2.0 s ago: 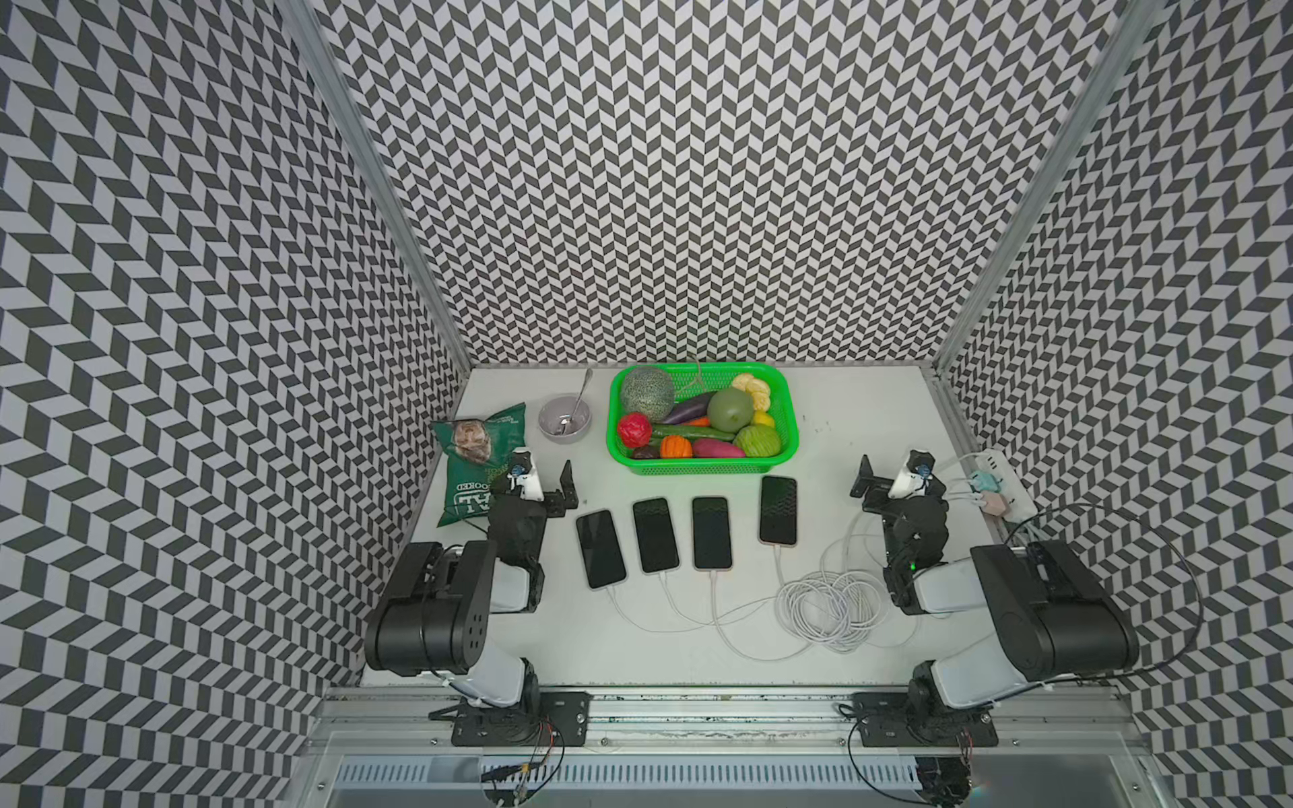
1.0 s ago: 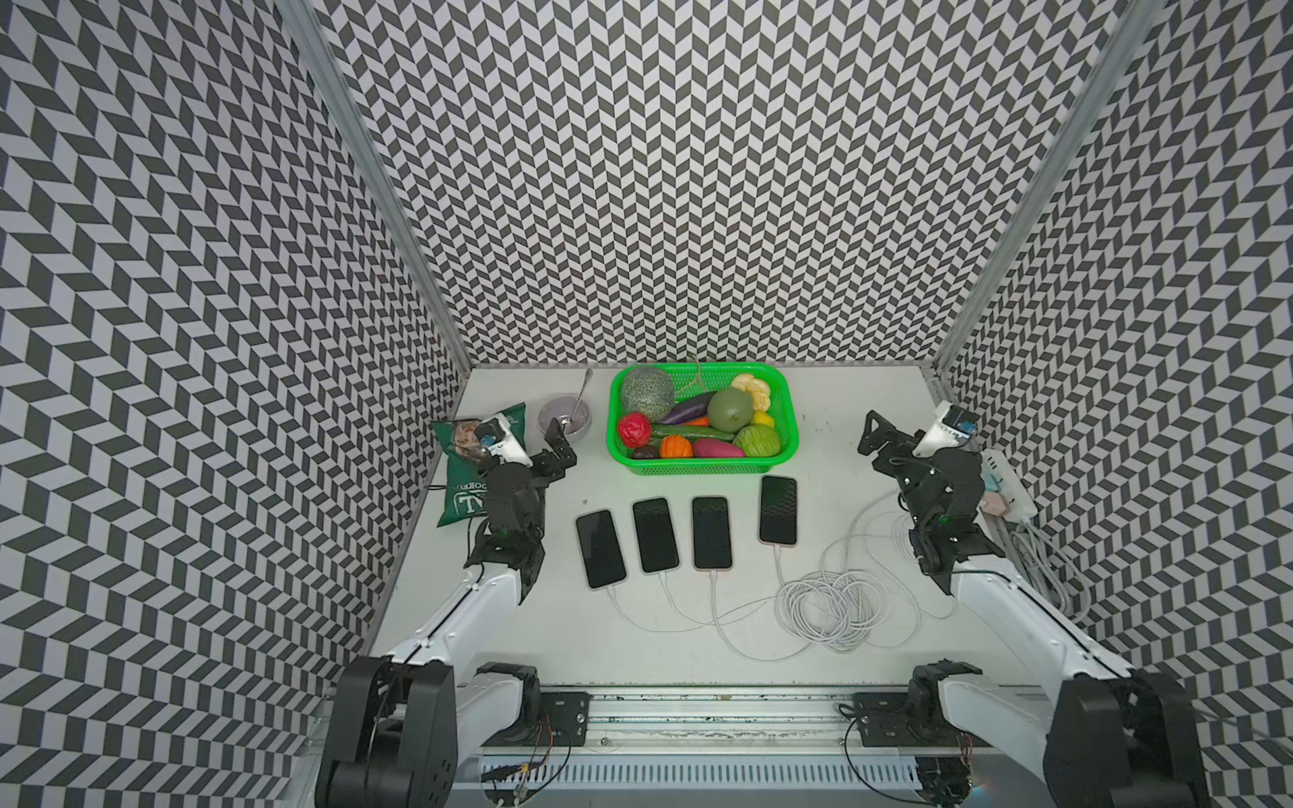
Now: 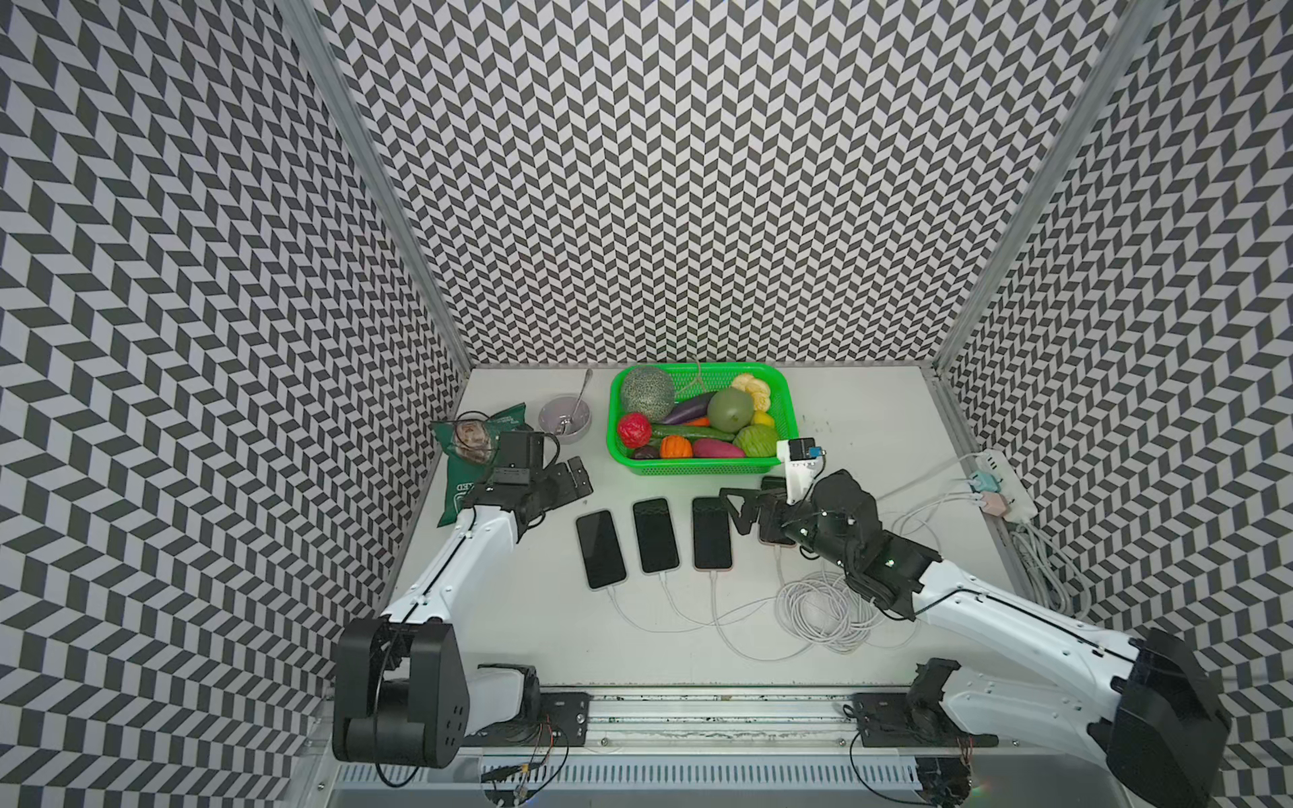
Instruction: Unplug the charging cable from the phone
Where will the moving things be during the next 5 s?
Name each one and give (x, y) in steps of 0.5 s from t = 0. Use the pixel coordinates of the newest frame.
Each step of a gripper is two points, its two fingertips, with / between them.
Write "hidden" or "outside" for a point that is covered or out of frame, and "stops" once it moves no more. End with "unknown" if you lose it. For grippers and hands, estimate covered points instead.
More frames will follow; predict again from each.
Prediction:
robot's left gripper: (542, 494)/(587, 476) (568, 501)/(615, 493) (569, 515)/(616, 508) (570, 529)/(617, 521) (577, 527)/(620, 520) (574, 533)/(621, 525) (578, 538)/(623, 530) (583, 535)/(619, 529) (591, 527)/(627, 524) stops
robot's right gripper: (720, 491)/(761, 485) (680, 526)/(720, 510) (675, 543)/(712, 523) (671, 545)/(706, 524) (671, 546)/(706, 525) (672, 548)/(707, 528) (674, 551)/(709, 530) (675, 550)/(709, 529) (665, 570)/(692, 550) (652, 592)/(674, 576) (632, 599)/(655, 587)

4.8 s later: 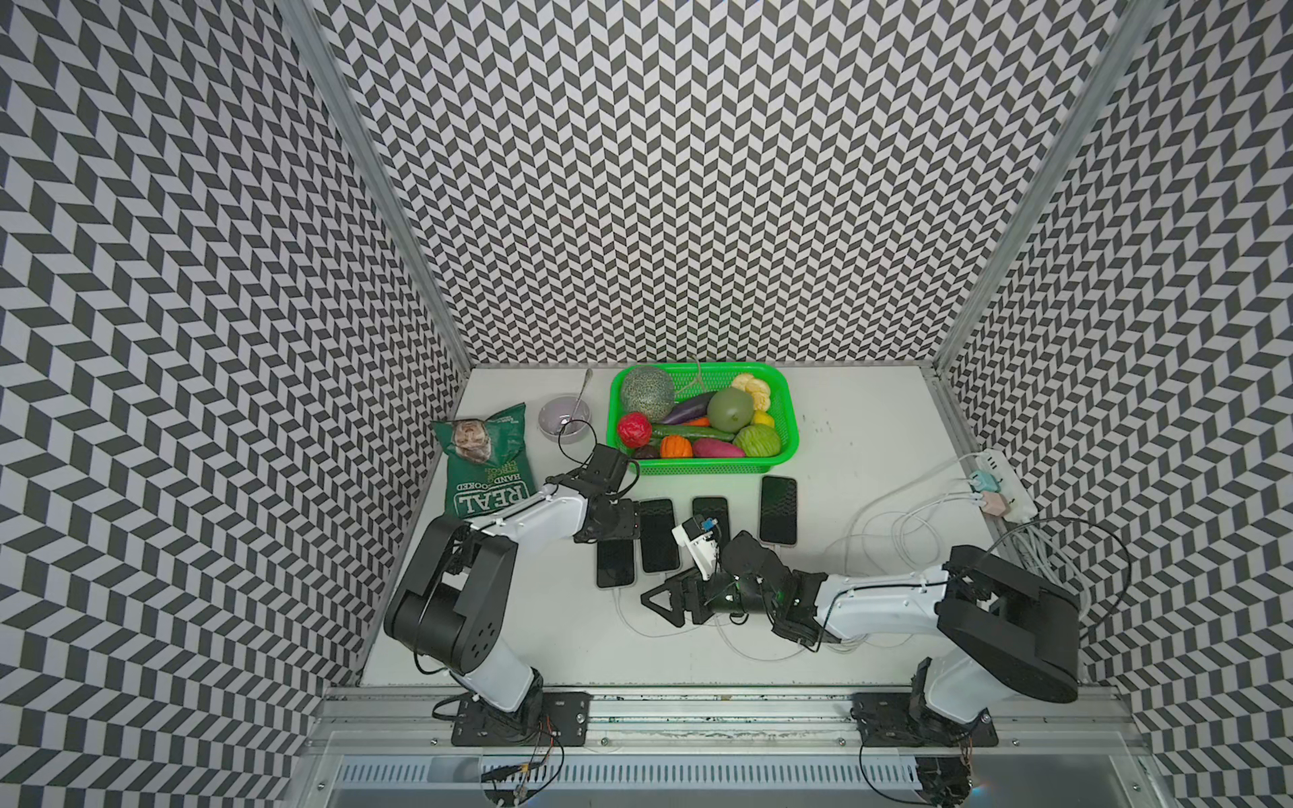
robot's right gripper: (641, 601)/(664, 587) (626, 604)/(649, 595) (617, 613)/(637, 605) (606, 612)/(624, 605) (605, 608)/(617, 604) (615, 609)/(618, 608) (615, 613)/(617, 613) (613, 619)/(617, 618) (612, 625)/(627, 617) (630, 611)/(650, 597) (652, 597)/(681, 573)

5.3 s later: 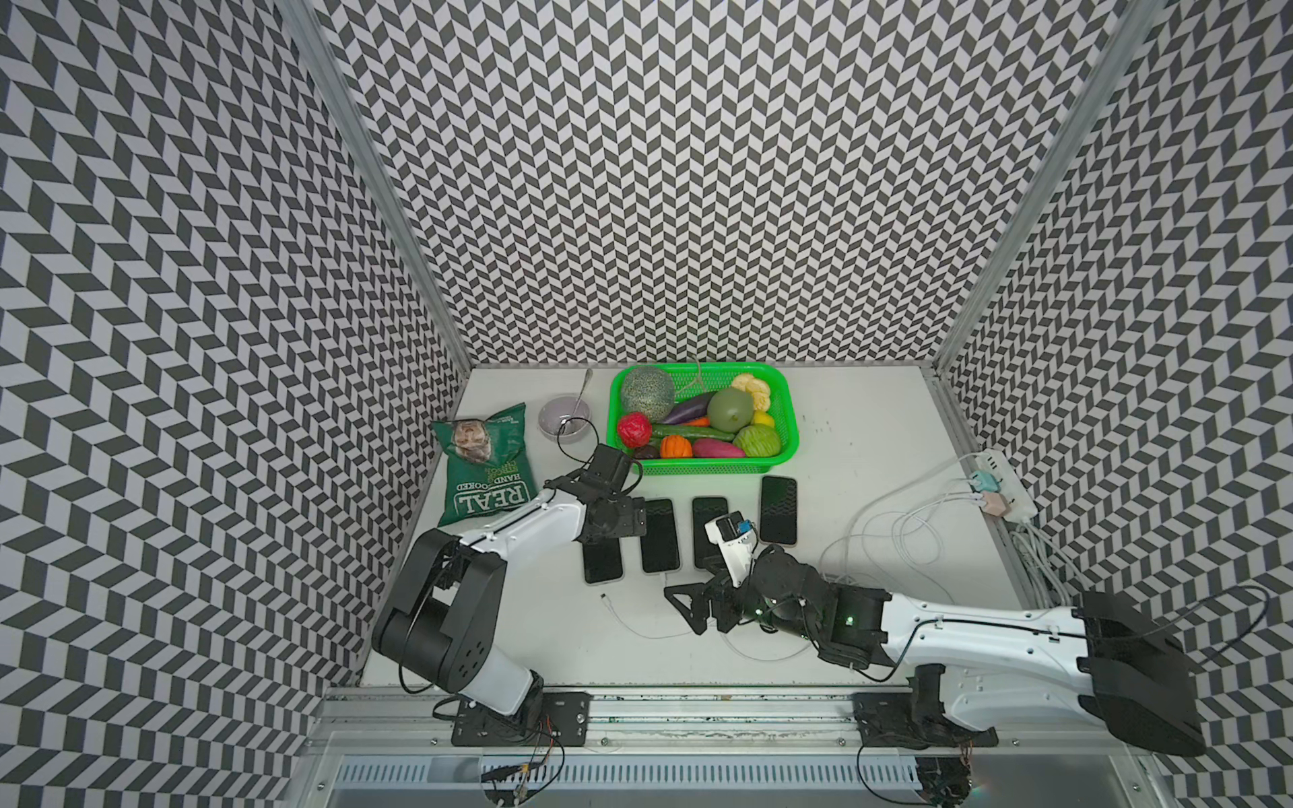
robot's left gripper: (590, 525)/(638, 523) (629, 505)/(676, 506) (635, 511)/(681, 512) (638, 508)/(685, 509) (637, 511)/(683, 512) (635, 515)/(682, 516) (636, 514)/(683, 514) (636, 517)/(682, 518) (630, 534)/(677, 535) stops
robot's right gripper: (666, 590)/(704, 563) (699, 565)/(738, 546) (716, 563)/(755, 547) stops

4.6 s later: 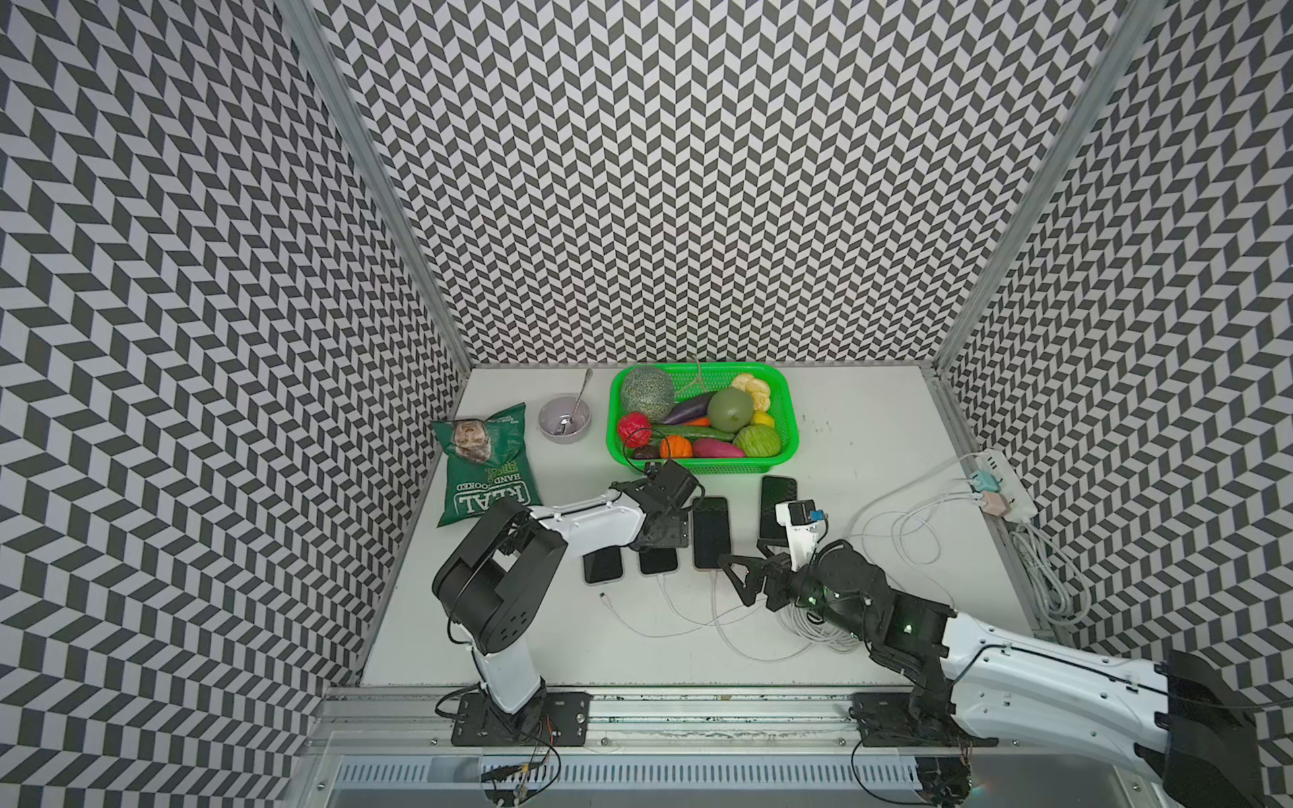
robot's right gripper: (721, 557)/(758, 544) (714, 562)/(749, 549) (699, 583)/(730, 570) (688, 594)/(714, 583) (675, 595)/(695, 587) (667, 599)/(684, 593) (663, 598)/(679, 592) (663, 597)/(677, 592) (661, 597)/(673, 592) (657, 595)/(668, 592) (667, 601)/(679, 598)

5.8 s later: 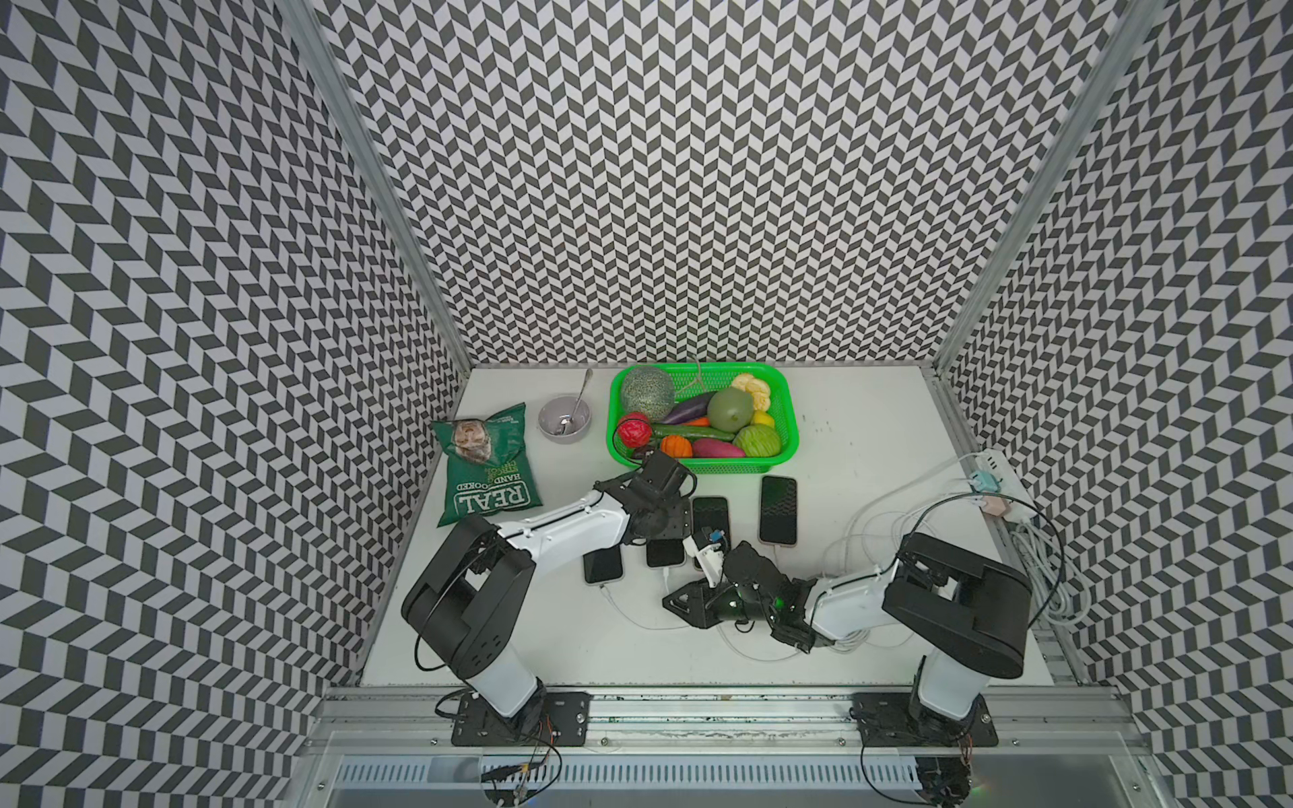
robot's left gripper: (648, 523)/(685, 522) (648, 523)/(686, 522) (646, 522)/(684, 520) (645, 521)/(682, 518) (645, 520)/(682, 518) (644, 522)/(680, 520) (640, 525)/(677, 523) (633, 525)/(680, 523) (637, 520)/(684, 518) (660, 517)/(709, 519) (685, 520)/(733, 525)
robot's right gripper: (662, 604)/(669, 601) (664, 605)/(667, 604) (664, 607)/(667, 606) (661, 615)/(664, 613) (654, 625)/(667, 617) (654, 616)/(674, 602) (677, 608)/(702, 587) (692, 599)/(721, 579) (710, 577)/(740, 562) (725, 567)/(756, 555) (739, 563)/(770, 554)

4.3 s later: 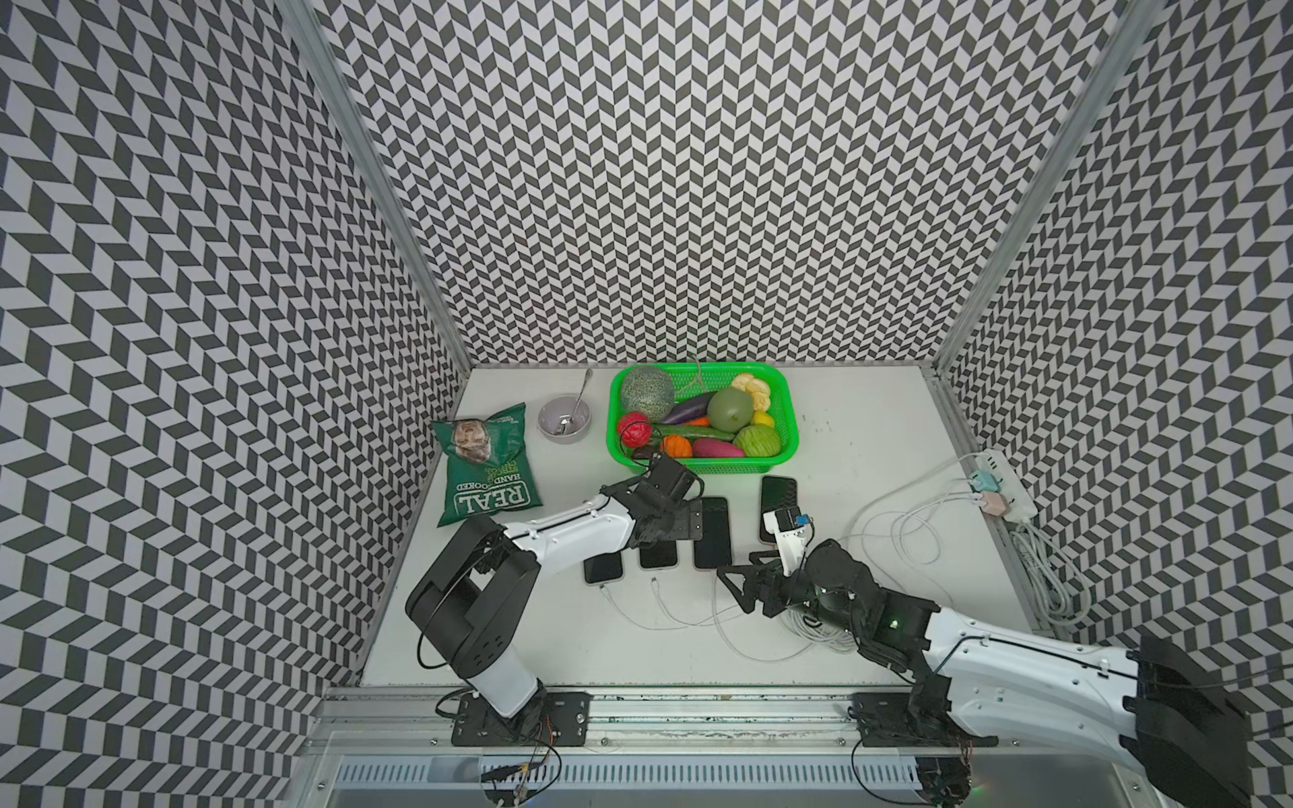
robot's left gripper: (647, 521)/(695, 521) (680, 514)/(728, 518) (691, 522)/(738, 528) (692, 521)/(739, 529) (695, 521)/(733, 528) (696, 521)/(732, 528) (697, 523)/(734, 529) (705, 515)/(743, 520) (709, 510)/(747, 515) stops
robot's right gripper: (718, 570)/(750, 557) (734, 563)/(766, 554) (743, 565)/(773, 556) (746, 565)/(776, 556) (746, 565)/(776, 555) (744, 567)/(775, 559) (743, 575)/(774, 567) (740, 580)/(769, 573) (730, 598)/(757, 591) (715, 591)/(734, 586) (715, 589)/(725, 587)

